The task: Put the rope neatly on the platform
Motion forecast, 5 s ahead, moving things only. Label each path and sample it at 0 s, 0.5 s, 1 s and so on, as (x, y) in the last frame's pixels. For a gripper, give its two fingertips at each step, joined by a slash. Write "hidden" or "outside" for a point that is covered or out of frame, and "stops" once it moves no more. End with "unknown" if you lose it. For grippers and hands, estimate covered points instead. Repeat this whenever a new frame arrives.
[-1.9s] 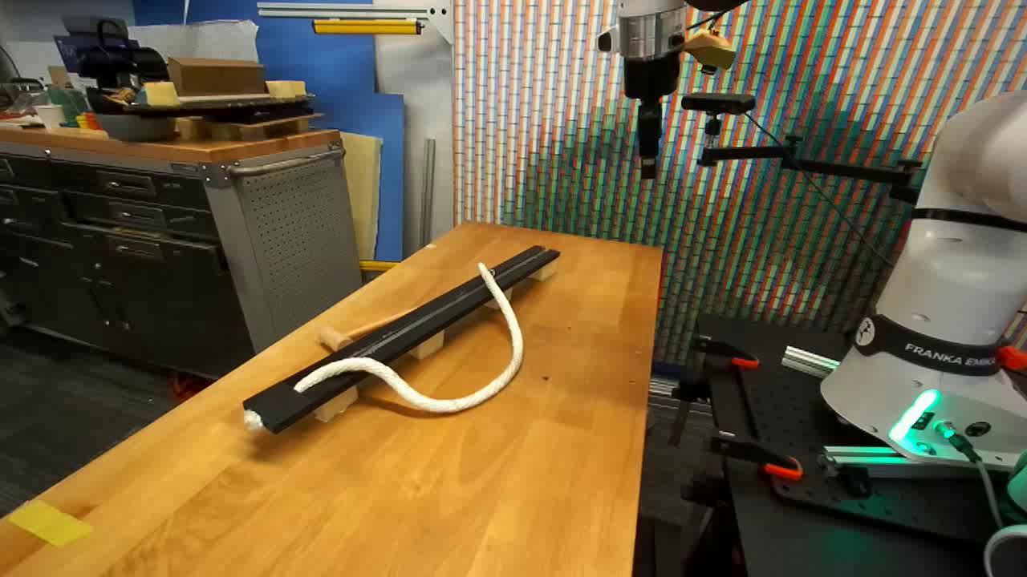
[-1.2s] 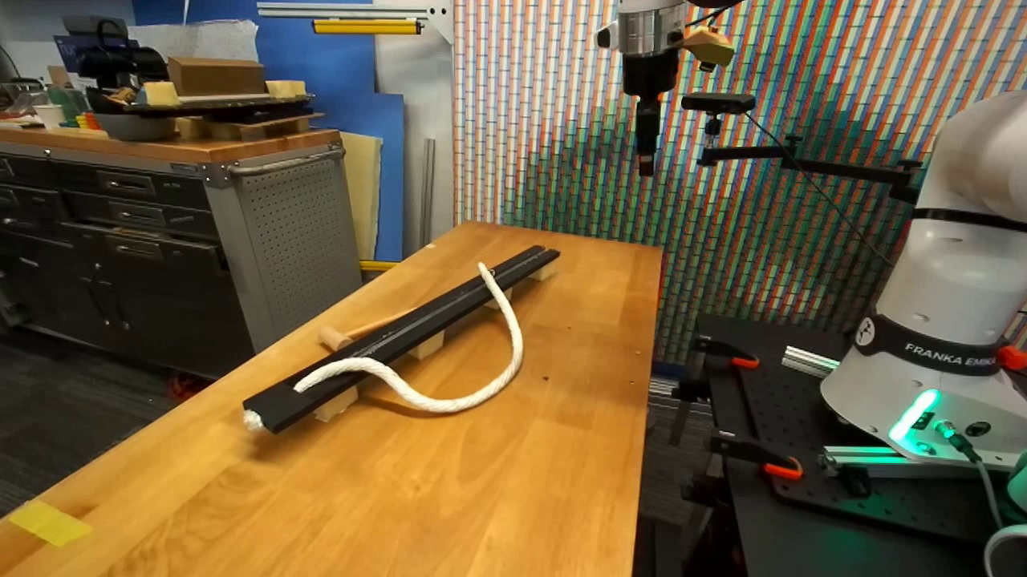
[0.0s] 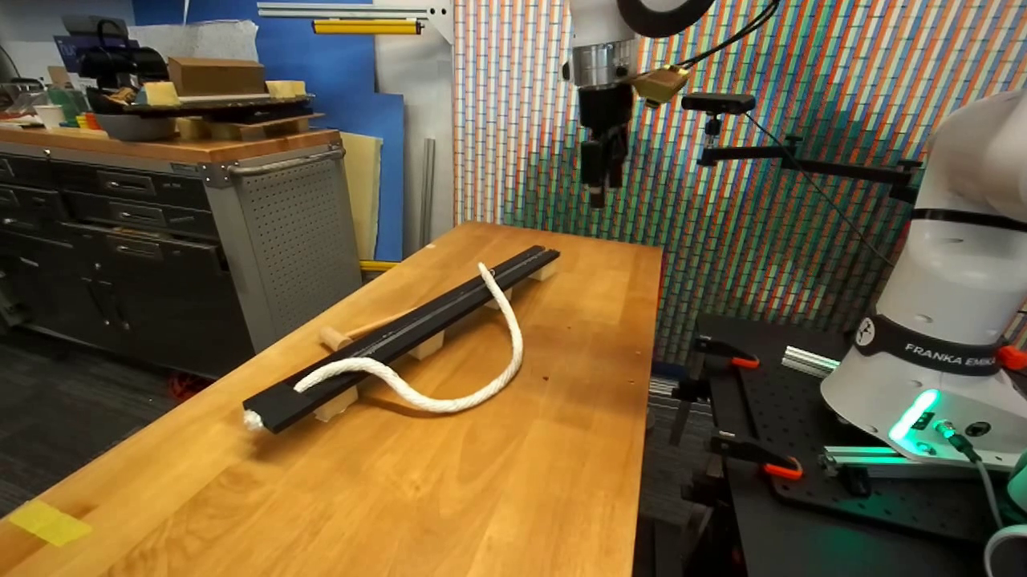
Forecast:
white rope: (430, 364) (430, 364) (430, 364) (430, 364) (430, 364) (430, 364) (430, 364) (428, 358) (427, 343) (425, 329) (420, 322)
gripper: (613, 187)/(597, 207) (546, 217)/(514, 232) (513, 237)/(476, 249) (499, 250)/(461, 262) (504, 258)/(466, 272) (499, 270)/(473, 280) (488, 277)/(482, 279) (491, 270)/(486, 272) (498, 246)/(493, 246) (517, 233)/(512, 233) (527, 230)/(522, 230)

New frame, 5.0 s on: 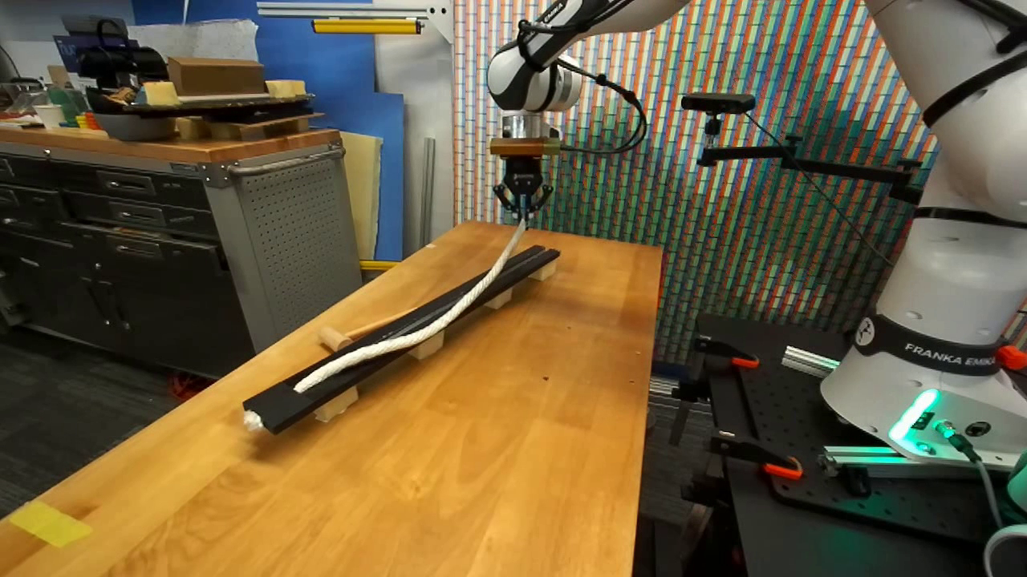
gripper: (527, 230)/(522, 230) (529, 231)/(525, 231) (533, 233)/(528, 233) (535, 240)/(531, 240) (538, 244)/(534, 244) (542, 250)/(538, 249) (544, 250)/(540, 249) (547, 249)/(542, 248) (556, 245)/(546, 243) (562, 238)/(536, 232) (561, 205)/(523, 198)

